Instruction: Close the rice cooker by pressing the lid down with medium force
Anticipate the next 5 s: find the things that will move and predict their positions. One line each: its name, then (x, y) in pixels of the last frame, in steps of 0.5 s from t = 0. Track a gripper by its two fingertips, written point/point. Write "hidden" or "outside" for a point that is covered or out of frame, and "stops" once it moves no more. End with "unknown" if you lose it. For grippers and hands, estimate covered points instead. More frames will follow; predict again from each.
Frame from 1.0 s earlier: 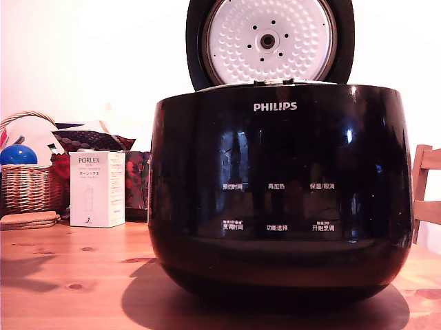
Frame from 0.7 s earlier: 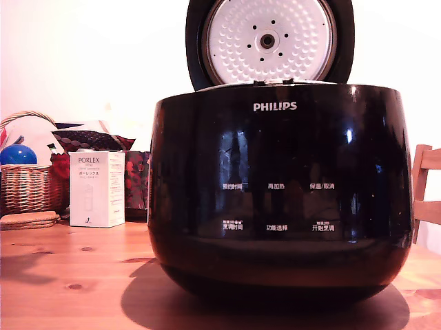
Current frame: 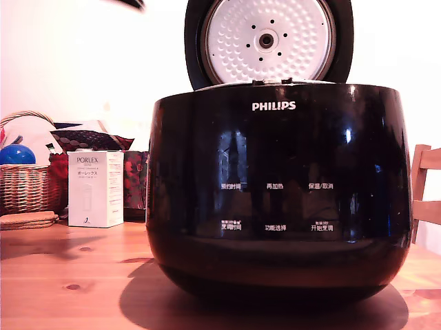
black rice cooker lid: (269, 37) (267, 36) (267, 35) (271, 33) (273, 34) (278, 44) (279, 38) (279, 40) (281, 53) (283, 59) (282, 62)
black robot gripper: (143, 10)/(145, 5) (209, 29)/(212, 24) (220, 17)/(223, 12) (237, 19)/(241, 14) (249, 24)/(253, 20) (257, 24)/(260, 20) (253, 14)/(257, 10) (236, 21)/(240, 18) (224, 47)/(229, 43) (234, 51)/(239, 48) (239, 52)/(244, 48)

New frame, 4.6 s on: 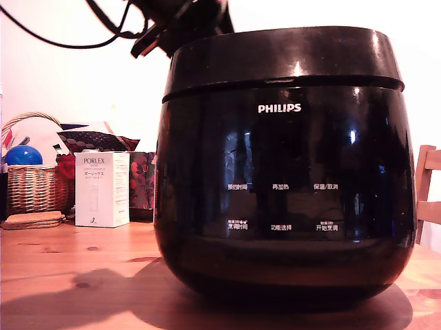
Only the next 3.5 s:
black robot gripper: (236, 52)/(240, 49) (240, 52)/(245, 48) (245, 51)/(250, 48) (249, 51)/(254, 47) (251, 51)/(255, 47) (251, 49)/(255, 46) (230, 43)/(234, 40) (158, 31)/(161, 28)

